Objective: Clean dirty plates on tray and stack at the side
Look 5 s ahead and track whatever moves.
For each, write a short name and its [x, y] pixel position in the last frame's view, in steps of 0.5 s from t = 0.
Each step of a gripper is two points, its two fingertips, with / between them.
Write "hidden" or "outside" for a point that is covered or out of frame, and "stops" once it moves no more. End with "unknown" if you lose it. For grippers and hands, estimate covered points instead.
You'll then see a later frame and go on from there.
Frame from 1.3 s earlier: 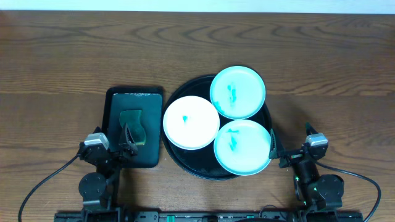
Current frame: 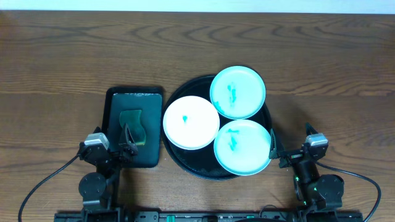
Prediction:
robot's left gripper: [100, 129]/[125, 125] [100, 129]/[125, 125] [105, 133]/[129, 128] [106, 121]/[130, 114] [109, 117]/[134, 108] stops
robot's right gripper: [273, 129]/[304, 124] [273, 129]/[304, 124] [273, 129]/[304, 124] [273, 129]/[304, 124] [273, 129]/[304, 124] [275, 127]/[307, 123] [274, 123]/[307, 116] [254, 99]/[280, 96] [221, 121]/[246, 116] [212, 112]/[233, 105] [203, 117]/[224, 116]

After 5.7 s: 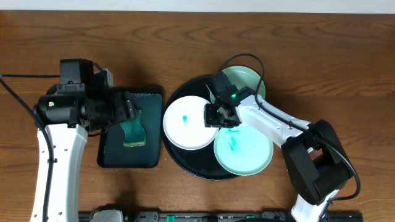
green and yellow sponge: [133, 128] [131, 128] [131, 128] [131, 128] [131, 128] [131, 128] [131, 128] [126, 114] [114, 93] [110, 87] [109, 86]
robot's left gripper: [110, 117]/[135, 108] [110, 117]/[135, 108] [114, 117]/[130, 111] [121, 124]/[133, 120] [123, 128]/[134, 124] [121, 128]/[136, 124] [128, 128]/[133, 126] [129, 118]/[130, 117] [109, 94]/[110, 93] [104, 87]/[106, 87] [104, 86]/[105, 86]
robot's right gripper: [205, 121]/[217, 122] [213, 121]/[213, 121] [219, 126]/[219, 126] stops

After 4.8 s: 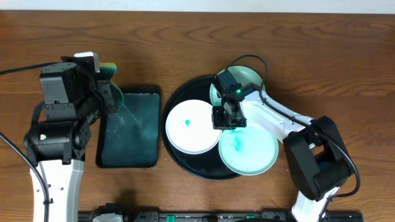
green and yellow sponge: [109, 86] [110, 86] [112, 89] [143, 106] [170, 120] [185, 125] [199, 125] [195, 125] [180, 127] [195, 130] [198, 125]
robot's left gripper: [104, 86]/[105, 86] [104, 86]/[106, 86] [107, 89]/[109, 89] [132, 114]/[133, 114] [176, 114]/[178, 114] [182, 126]/[183, 125] [207, 126]/[208, 126] [197, 124]/[199, 124] [170, 127]/[172, 127] [198, 135]/[199, 135] [204, 118]/[205, 118]

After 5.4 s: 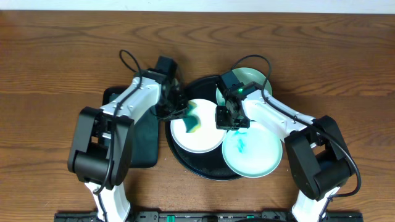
white plate: [198, 126] [198, 126] [198, 126] [198, 126] [198, 126] [206, 117] [205, 116] [208, 107] [217, 100] [220, 98] [223, 100]
green and yellow sponge: [190, 117] [168, 118] [138, 119] [126, 124] stops
robot's left gripper: [181, 116]/[182, 116] [170, 123]/[171, 123] [123, 114]/[125, 113] [119, 123]/[131, 119] [107, 117]/[131, 107] [103, 124]/[128, 113] [106, 126]/[131, 114] stops
robot's right gripper: [226, 127]/[226, 127] [226, 126]/[226, 126] [226, 126]/[226, 126] [226, 126]/[226, 126] [225, 126]/[225, 126] [233, 117]/[233, 117] [229, 125]/[229, 125] [237, 99]/[237, 99] [245, 99]/[245, 99] [240, 94]/[240, 94] [235, 95]/[235, 95]

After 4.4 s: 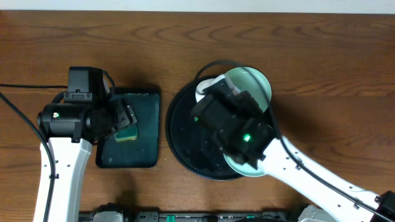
white plate: [220, 97] [222, 100] [225, 102] [200, 114] [255, 67] [334, 84] [338, 104] stops
robot's right gripper: [242, 94]/[242, 94] [235, 96]/[235, 96] [234, 95]/[234, 95] [222, 100]/[222, 100] [290, 74]/[290, 74] [355, 106]/[355, 106] [354, 117]/[361, 133] [356, 89]/[372, 113] [298, 116]/[313, 129] [281, 144]/[290, 151] [274, 144]/[282, 149]

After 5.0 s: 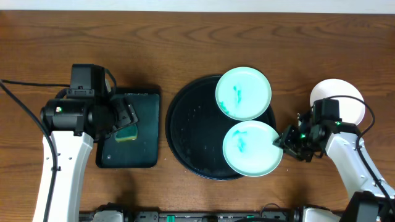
mint green plate: [252, 149] [247, 142] [241, 136] [230, 134] [226, 136] [223, 137] stops
mint green plate: [243, 93] [244, 78] [246, 64] stops
green and yellow sponge: [126, 125] [126, 125] [126, 125] [126, 125] [125, 125] [125, 125] [125, 125] [125, 125] [125, 125] [125, 124] [124, 117]
robot's left gripper: [107, 126]/[132, 114] [107, 126]/[132, 114] [107, 126]/[132, 114] [110, 127]/[129, 118] [121, 126]/[134, 121] [125, 129]/[126, 128] [117, 117]/[129, 112] [115, 122]/[126, 118] [117, 120]/[128, 115] [123, 123]/[126, 122] [119, 113]/[120, 112]
robot's right gripper: [274, 144]/[282, 149] [276, 150]/[276, 150] [265, 144]/[265, 144] [249, 140]/[249, 140] stops

